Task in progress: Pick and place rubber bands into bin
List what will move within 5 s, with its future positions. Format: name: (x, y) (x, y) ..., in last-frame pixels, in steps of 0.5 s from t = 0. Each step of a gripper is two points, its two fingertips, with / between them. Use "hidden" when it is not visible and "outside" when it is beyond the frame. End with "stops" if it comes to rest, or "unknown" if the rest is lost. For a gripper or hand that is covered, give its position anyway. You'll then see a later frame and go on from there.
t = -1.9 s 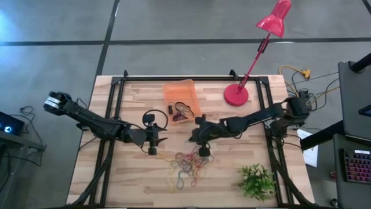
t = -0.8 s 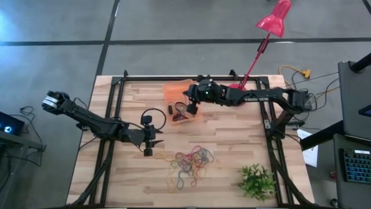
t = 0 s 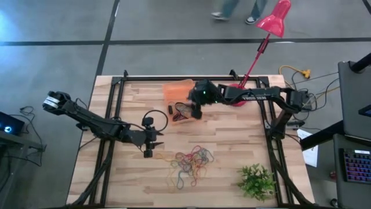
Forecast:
robot's right gripper: (185, 107)/(186, 102) (200, 145)/(199, 141) (199, 155)/(199, 151) (199, 157)/(199, 155) (199, 154)/(199, 151) (201, 153)/(200, 149) (201, 153)/(200, 150) (200, 155)/(200, 152) (200, 154)/(200, 153) (199, 150)/(199, 150) (200, 154)/(200, 153)

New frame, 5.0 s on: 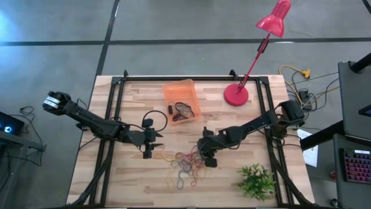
green rubber band: (201, 154) (201, 154) (201, 154) (199, 152) (196, 143) (191, 124) (187, 111) (183, 109) stops
robot's right gripper: (200, 154)/(200, 153) (199, 154)/(199, 151) (199, 154)/(199, 152) (199, 150)/(199, 150) (195, 145)/(195, 145) (190, 125)/(190, 125) (188, 99)/(188, 99) (184, 100)/(184, 99) (193, 121)/(193, 116) (200, 147)/(200, 143) (201, 150)/(201, 146)

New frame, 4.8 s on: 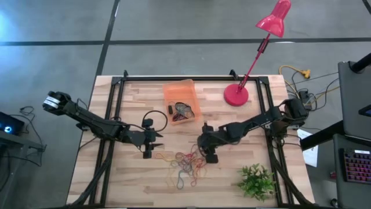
purple rubber band: (201, 154) (201, 154) (201, 154) (201, 154) (201, 154) (200, 153) (197, 149) (192, 136) (187, 112) (185, 107) (186, 109)
robot's right gripper: (200, 150)/(200, 146) (200, 150)/(199, 146) (200, 151)/(200, 147) (199, 152)/(199, 148) (201, 151)/(201, 150) (200, 147)/(200, 147) (197, 139)/(197, 139) (191, 129)/(191, 129) (189, 104)/(189, 104) (187, 99)/(187, 99) (187, 109)/(187, 107)

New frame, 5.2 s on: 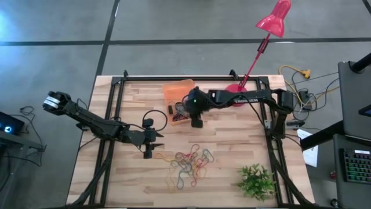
green rubber band: (192, 160) (192, 160) (192, 160) (192, 160) (192, 160) (191, 159) (190, 156) (187, 142) (185, 117) (185, 102) (185, 105)
robot's left gripper: (164, 137)/(164, 144) (164, 137)/(164, 144) (164, 137)/(164, 144) (164, 137)/(164, 143) (164, 136)/(164, 143) (164, 136)/(164, 143) (164, 136)/(164, 143) (163, 130)/(165, 136) (164, 130)/(165, 136) (163, 130)/(164, 136) (163, 136)/(163, 142)
robot's right gripper: (187, 118)/(187, 114) (196, 148)/(195, 143) (201, 156)/(200, 153) (200, 156)/(200, 154) (201, 153)/(201, 152) (197, 152)/(197, 152) (194, 151)/(194, 151) (191, 133)/(191, 133) (188, 108)/(188, 108) (187, 95)/(187, 95) (188, 101)/(188, 98)

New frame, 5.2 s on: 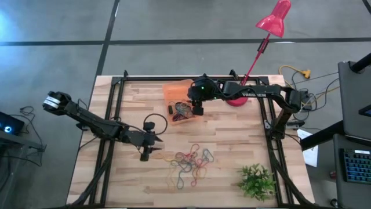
yellow rubber band: (165, 158) (165, 158) (165, 158) (165, 158) (165, 158) (165, 158) (167, 159) (168, 159) (168, 158) (169, 154) (171, 148)
robot's left gripper: (163, 142)/(162, 148) (165, 152)/(163, 158) (171, 159)/(169, 164) (170, 161)/(170, 162) (171, 157)/(171, 157) (168, 157)/(168, 158) (167, 155)/(166, 160) (163, 155)/(162, 160) (163, 157)/(162, 158) (166, 152)/(166, 152) (168, 145)/(168, 145)
robot's right gripper: (187, 102)/(187, 97) (188, 125)/(186, 119) (195, 146)/(193, 141) (203, 153)/(202, 149) (207, 156)/(207, 154) stops

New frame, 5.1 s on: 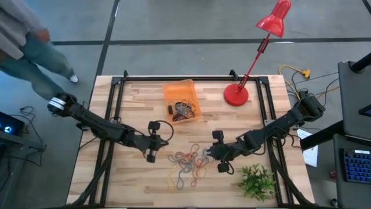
yellow rubber band: (171, 146) (176, 135) (176, 120) (177, 105) (179, 107) stops
robot's left gripper: (168, 143)/(168, 143) (174, 131)/(174, 131) (176, 107)/(176, 107) (174, 96)/(174, 96) (179, 100)/(180, 105) (175, 124)/(174, 129) (175, 148)/(174, 152) (179, 155)/(177, 159) stops

